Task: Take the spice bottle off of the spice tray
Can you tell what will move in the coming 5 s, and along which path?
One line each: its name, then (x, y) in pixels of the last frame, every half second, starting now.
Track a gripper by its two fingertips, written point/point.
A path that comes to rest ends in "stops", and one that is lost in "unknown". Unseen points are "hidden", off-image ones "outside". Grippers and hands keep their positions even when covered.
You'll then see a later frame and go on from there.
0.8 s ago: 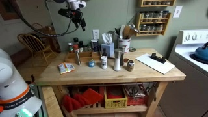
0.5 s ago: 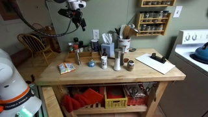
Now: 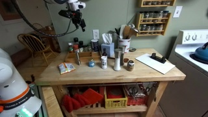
gripper: (84, 31)/(78, 29) (83, 35)/(78, 34) (84, 36)/(79, 35) (84, 38)/(80, 37) (85, 41)/(81, 39) (87, 43)/(84, 40) (90, 45)/(87, 42) (90, 46)/(88, 44) (91, 47)/(89, 45) (90, 47)/(89, 46) (90, 45)/(89, 44)

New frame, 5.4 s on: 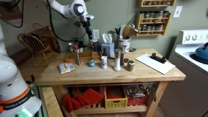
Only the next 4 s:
small glass spice bottle: (91, 43) (98, 39) (98, 45) (97, 51) (95, 55) (95, 57) stops
gripper: (92, 39)/(90, 38) (98, 35)/(97, 34) (99, 41)/(99, 40) (97, 47)/(97, 46) (95, 52)/(95, 51) (95, 56)/(95, 54) (96, 56)/(96, 53) (94, 53)/(93, 49) (90, 45)/(85, 43)

